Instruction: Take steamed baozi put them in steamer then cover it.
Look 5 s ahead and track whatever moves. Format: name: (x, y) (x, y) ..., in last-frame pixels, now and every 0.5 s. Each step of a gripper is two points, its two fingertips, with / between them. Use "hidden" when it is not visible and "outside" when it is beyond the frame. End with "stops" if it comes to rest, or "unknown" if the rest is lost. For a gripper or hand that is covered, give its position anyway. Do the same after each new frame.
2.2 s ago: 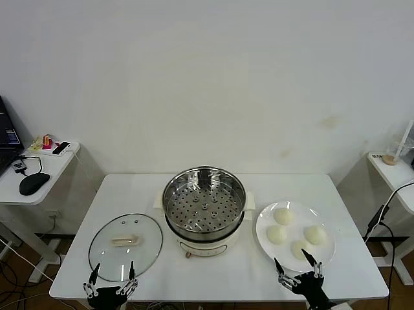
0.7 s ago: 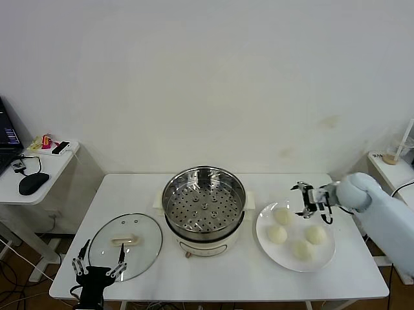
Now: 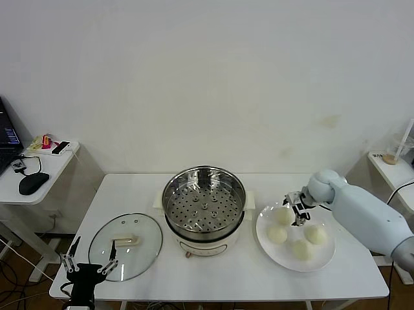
white baozi: (283, 216) (283, 216) (275, 191) (267, 165) (235, 173) (204, 180) (204, 184) stops
robot's left gripper: (83, 237)/(115, 241) (81, 237)/(114, 241) (84, 236)/(117, 240) (84, 235)/(115, 239) (77, 236)/(109, 240) (74, 237)/(107, 240) (72, 237)/(104, 240) (73, 234)/(105, 238) (78, 226)/(110, 231) (78, 224)/(109, 230) (75, 227)/(106, 232)
robot's right gripper: (284, 206)/(291, 224) (284, 209)/(289, 222) (286, 190)/(291, 204) (252, 151)/(258, 167) (207, 165)/(217, 178) (200, 175)/(213, 184) (198, 179)/(212, 187) (201, 165)/(219, 180) (255, 164)/(267, 187) (286, 201)/(295, 226) (285, 222)/(293, 245)

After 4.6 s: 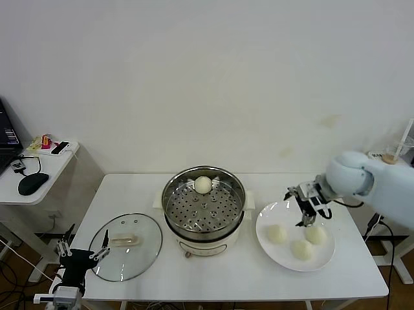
white baozi: (277, 234) (277, 234) (277, 234) (279, 230) (281, 227) (270, 196) (228, 182) (193, 195) (180, 202) stops
robot's left gripper: (77, 225)/(109, 230) (74, 228)/(106, 233) (71, 229)/(103, 234) (71, 229)/(103, 234) (73, 228)/(105, 233) (75, 224)/(106, 229) (71, 227)/(103, 231) stops
robot's right gripper: (286, 207)/(295, 231) (284, 223)/(292, 246) (276, 222)/(282, 244) (275, 226)/(279, 242) (283, 216)/(287, 232) (269, 175)/(272, 193) (214, 174)/(217, 192) (188, 192)/(190, 209) (182, 193)/(183, 210) (184, 188)/(185, 208) (207, 174)/(212, 197)

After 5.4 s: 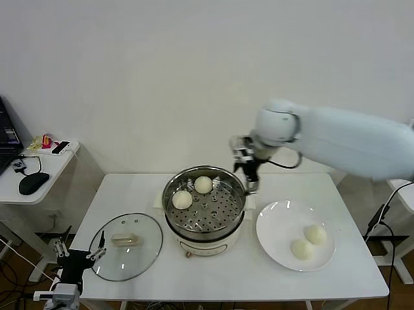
white baozi: (302, 249) (302, 249) (302, 249) (302, 249) (303, 249) (303, 248) (295, 223) (283, 189) (238, 178) (208, 198) (200, 214)
robot's left gripper: (74, 227)/(105, 231) (77, 230)/(107, 235) (78, 233)/(108, 239) (73, 234)/(104, 240) (73, 234)/(104, 239) (73, 234)/(104, 239) (73, 232)/(104, 237) (74, 229)/(105, 234) (68, 229)/(100, 234) (63, 230)/(95, 234) (60, 231)/(93, 235)
robot's right gripper: (247, 173)/(255, 197) (297, 197)/(306, 222) (309, 226)/(318, 251) (304, 236)/(312, 260) (302, 238)/(308, 261) (303, 240)/(308, 258) (302, 226)/(306, 243) (280, 175)/(283, 193) (227, 166)/(234, 184) (201, 195)/(213, 210) (191, 210)/(206, 222)

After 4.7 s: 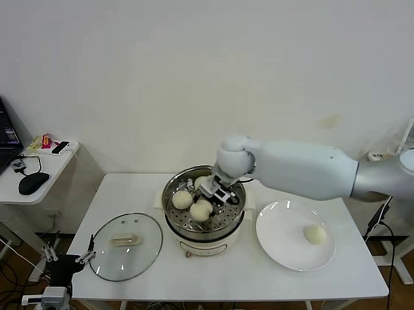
white baozi: (201, 211) (200, 217) (199, 220) stops
white baozi: (315, 234) (315, 234) (315, 234) (315, 234) (315, 234) (315, 234) (315, 234) (315, 233) (315, 229) (303, 206) (277, 193)
robot's left gripper: (62, 231)/(94, 235) (60, 231)/(93, 235) (60, 229)/(92, 233) (65, 226)/(97, 231) (75, 224)/(106, 230) (76, 226)/(106, 233) (73, 227)/(104, 233) (73, 228)/(103, 234) (73, 228)/(103, 233) (74, 225)/(105, 231) (74, 224)/(105, 230)
robot's right gripper: (195, 206)/(209, 219) (191, 212)/(207, 224) (195, 195)/(214, 213) (241, 172)/(252, 195) (296, 194)/(303, 217) (317, 216)/(322, 239) (319, 222)/(323, 244) (315, 224)/(319, 244) (315, 225)/(318, 240) (304, 198)/(307, 215) (261, 166)/(263, 183)

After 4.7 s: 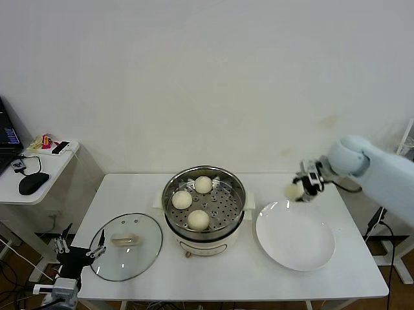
white baozi: (294, 192) (265, 194) (237, 197) (218, 199) stops
robot's left gripper: (74, 224)/(105, 230) (73, 224)/(104, 230) (71, 223)/(102, 229) (69, 222)/(100, 227) (69, 222)/(100, 227) (70, 221)/(101, 226) (76, 221)/(107, 227) (83, 224)/(110, 233) (98, 234)/(108, 251) (111, 230)/(116, 247) (117, 222)/(121, 238)
robot's right gripper: (290, 181)/(293, 198) (242, 167)/(244, 185) (222, 184)/(223, 202) (220, 193)/(221, 210) (222, 188)/(224, 210) (225, 172)/(222, 196) (233, 141)/(217, 161) (306, 167)/(281, 174) (350, 212)/(321, 212) (360, 231)/(330, 230) (364, 241)/(333, 240)

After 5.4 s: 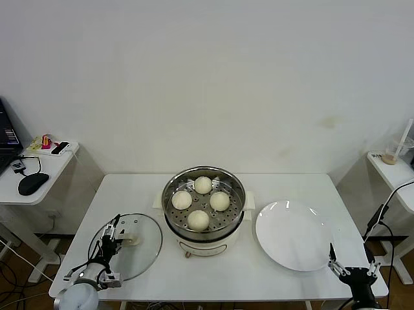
glass lid with cream handle: (125, 247) (124, 245) (116, 235) (130, 218) (144, 201) (164, 191) (193, 193) (201, 196) (203, 198) stops
robot's left gripper: (120, 216)/(124, 232) (123, 220)/(125, 227) (117, 214)/(117, 216) (93, 193)/(94, 194) (116, 170)/(117, 172) (163, 166)/(163, 167) (189, 167)/(190, 169) (198, 170)/(198, 172) (202, 172)/(202, 174) stops
robot's right gripper: (364, 244)/(333, 242) (361, 244)/(331, 242) (353, 241)/(323, 241) (345, 240)/(316, 241) (340, 242)/(311, 244) (332, 243)/(304, 246) (326, 245)/(298, 249) (322, 247)/(295, 252) (320, 248)/(294, 254) stops

